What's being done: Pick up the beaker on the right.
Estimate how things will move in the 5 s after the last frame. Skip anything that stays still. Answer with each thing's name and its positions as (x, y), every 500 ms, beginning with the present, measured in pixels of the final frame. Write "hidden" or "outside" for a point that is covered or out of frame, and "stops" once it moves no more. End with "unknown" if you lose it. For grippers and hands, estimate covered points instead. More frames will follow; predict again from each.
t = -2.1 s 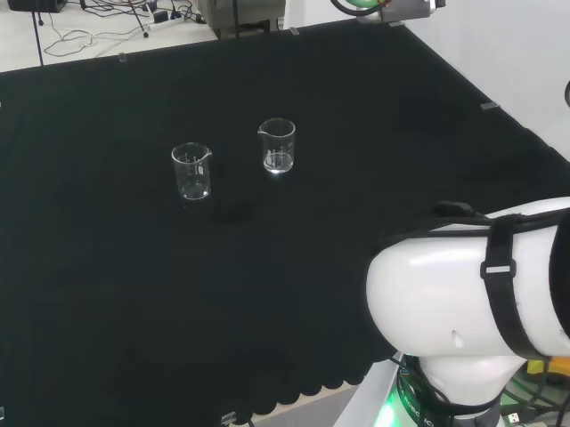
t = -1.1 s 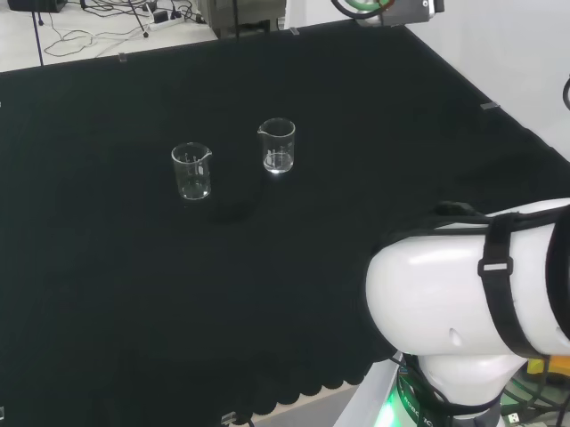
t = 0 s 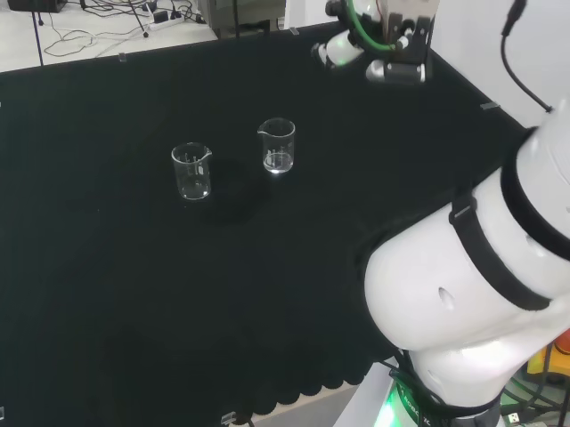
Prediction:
robot's hand: (327, 29) (330, 67) (323, 71) (323, 97) (309, 106) (300, 116) (295, 123) (293, 130) (288, 133) (284, 134) (281, 135)

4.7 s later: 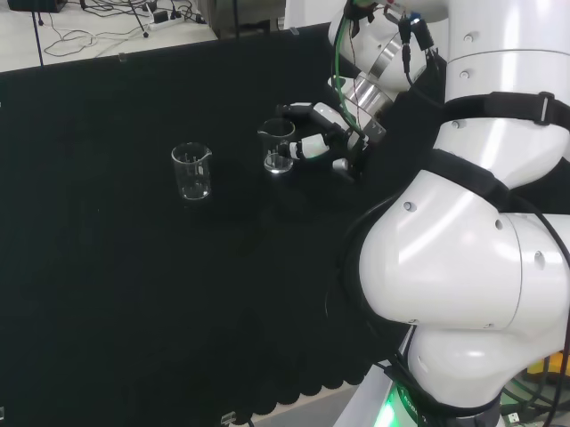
robot's hand: (282, 135) (280, 137) (273, 135) (273, 134) (268, 133) (269, 136) (269, 135) (268, 135) (269, 135) (267, 138) (265, 139)

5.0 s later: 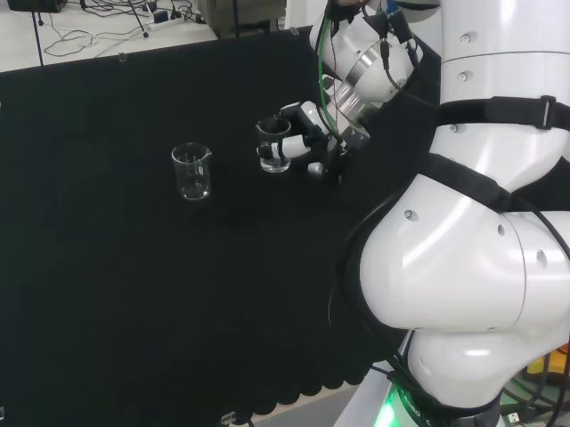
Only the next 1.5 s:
clear glass beaker with liquid: (274, 144) (276, 128) (276, 119) (269, 118)
robot's hand: (265, 139) (265, 122) (267, 113) (260, 115)

